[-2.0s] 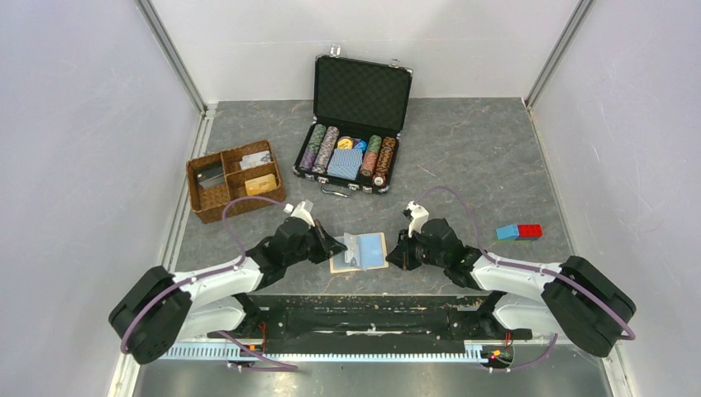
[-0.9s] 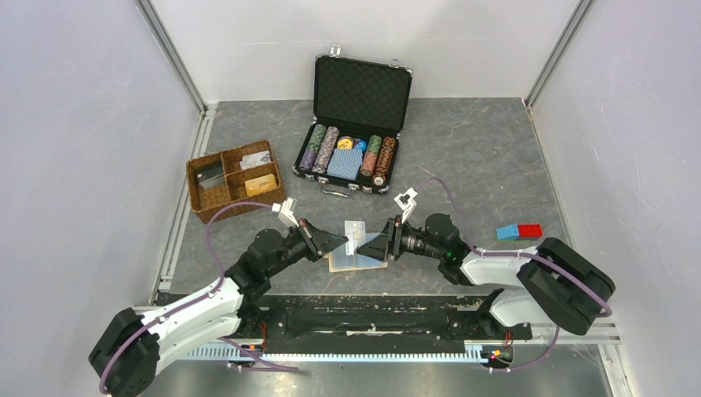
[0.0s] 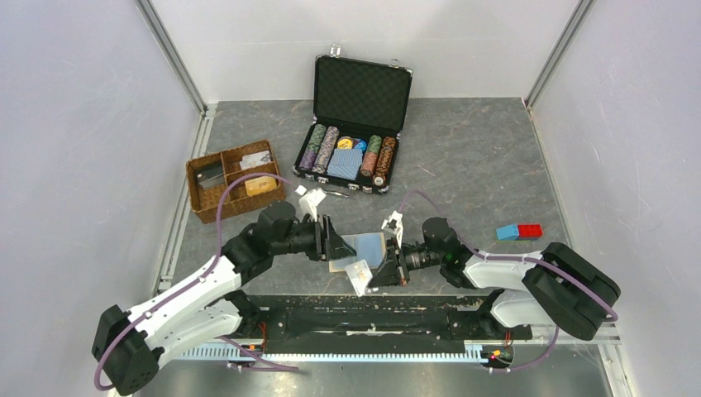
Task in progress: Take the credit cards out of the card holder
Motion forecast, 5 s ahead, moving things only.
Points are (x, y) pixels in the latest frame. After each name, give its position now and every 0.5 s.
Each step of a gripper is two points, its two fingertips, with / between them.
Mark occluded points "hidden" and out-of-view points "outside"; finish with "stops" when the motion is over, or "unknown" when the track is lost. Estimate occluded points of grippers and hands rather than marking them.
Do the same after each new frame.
silver credit card: (360, 276) (360, 288) (359, 289) (355, 284) (322, 232) (289, 180) (268, 164) (248, 151) (250, 151) (255, 152) (259, 154)
robot's left gripper: (347, 251)/(355, 252) (350, 265)/(356, 267) (355, 270)/(358, 272) (359, 273)/(359, 273) (357, 256)/(357, 256) (283, 170)/(283, 170) (231, 145)/(231, 145) (231, 142)/(231, 142) (238, 143)/(238, 143) (248, 144)/(248, 144) (250, 147)/(250, 147)
robot's right gripper: (368, 285)/(368, 285) (368, 295)/(368, 295) (367, 295)/(367, 295) (366, 296)/(366, 296) (366, 295)/(365, 280) (373, 283)/(375, 264) (375, 285)/(378, 265) (372, 280)/(377, 260) stops

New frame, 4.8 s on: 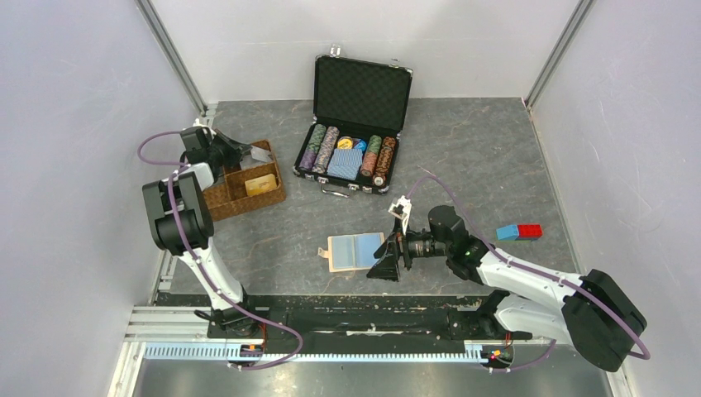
robot's left gripper: (251, 147)/(251, 147) (249, 149)/(249, 149) (247, 153)/(249, 150) (238, 151)/(242, 145) (271, 166)/(280, 157) (313, 236)/(326, 233) (312, 249)/(326, 246) (319, 251)/(329, 249) (338, 251)/(338, 251) stops
robot's right gripper: (367, 274)/(374, 255) (367, 274)/(374, 255) (367, 274)/(374, 256) (367, 272)/(376, 255) (369, 263)/(386, 250) (375, 258)/(394, 245) (378, 259)/(398, 247) (373, 264)/(393, 253) (364, 256)/(383, 246) (352, 258)/(369, 248) (358, 259)/(367, 254)

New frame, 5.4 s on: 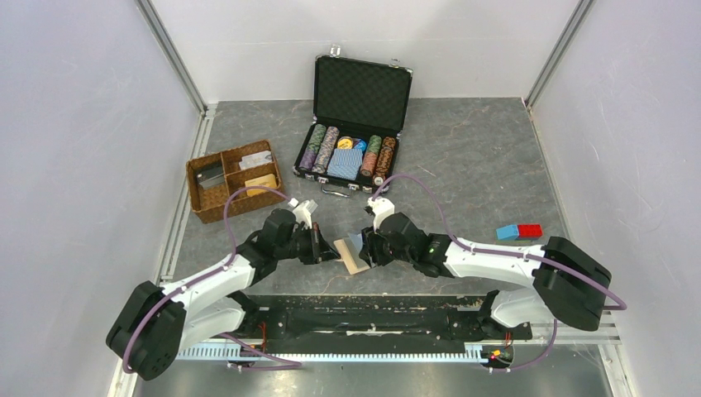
gold credit card: hidden (369, 249) (368, 250) (366, 252) (366, 252) (365, 252) (364, 252) (363, 252) (363, 252) (360, 253) (353, 253)
robot's left gripper: (339, 256)/(339, 256) (338, 257)/(338, 257) (327, 257)/(327, 257) (322, 234)/(331, 232) (346, 245)/(353, 243) (345, 251)/(351, 249) (347, 253)/(353, 251) (352, 251)/(357, 249) (358, 250)/(358, 250) (354, 250)/(354, 250) (346, 247)/(346, 247)
robot's right gripper: (361, 253)/(371, 248) (369, 248)/(379, 243) (384, 241)/(394, 237) (370, 246)/(376, 243) (368, 250)/(373, 247) (370, 254)/(374, 251) (370, 256)/(374, 254) stops

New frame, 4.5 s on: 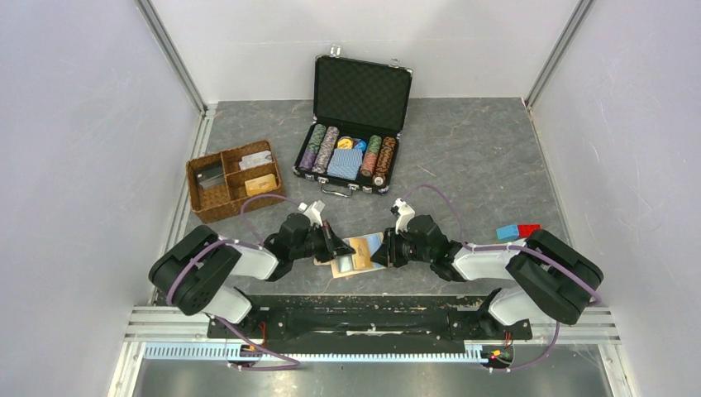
gold credit card: (360, 253) (353, 253) (362, 260) (364, 258) (365, 252) (373, 231) (382, 218) (383, 218) (381, 212) (326, 177) (276, 171)
robot's left gripper: (354, 250)/(354, 250) (346, 246)/(346, 246) (357, 256)/(357, 256) (361, 262)/(361, 262) (355, 250)/(362, 252) (357, 235)/(362, 236) (365, 226)/(367, 226) (370, 218)/(370, 218) (366, 210)/(366, 210) (312, 176)/(312, 176) (262, 167)/(262, 167)
robot's right gripper: (372, 257)/(376, 256) (374, 259)/(379, 256) (370, 254)/(374, 245) (364, 260)/(365, 258) (364, 246)/(364, 246) (376, 221)/(376, 221) (390, 210)/(390, 210) (390, 211)/(390, 211) (392, 215)/(393, 217) (386, 231)/(398, 227) (390, 238)/(407, 229)

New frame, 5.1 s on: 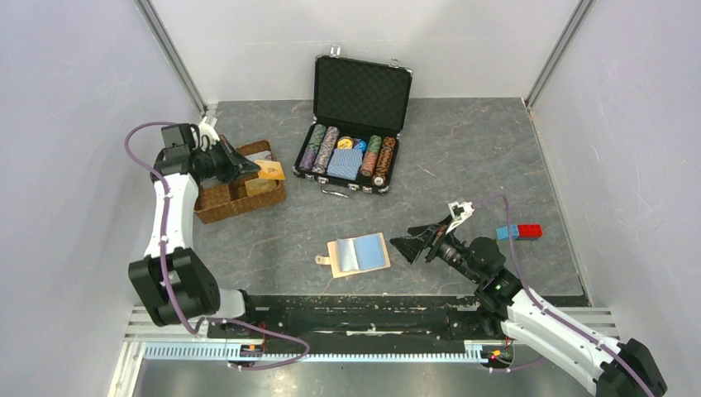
gold credit card: (268, 170) (264, 177) (262, 178) (261, 174) (260, 172) (262, 173) (263, 177) (263, 180) stops
robot's left gripper: (259, 168)/(259, 168) (254, 176)/(254, 176) (252, 172)/(252, 172) (250, 169)/(250, 169) (250, 165)/(250, 165) (253, 168)/(253, 168) (255, 173)/(255, 173) (255, 176)/(255, 176) (253, 179)/(255, 177) (248, 173)/(257, 164) (290, 183)/(312, 179)
robot's right gripper: (391, 239)/(407, 229) (390, 241)/(407, 230) (389, 243)/(406, 232) (388, 242)/(404, 231) (387, 239)/(403, 228) (386, 239)/(402, 229) (384, 239)/(400, 230) (384, 239)/(400, 230) (385, 239)/(400, 229) (389, 229)/(412, 220) (412, 208)/(443, 201)

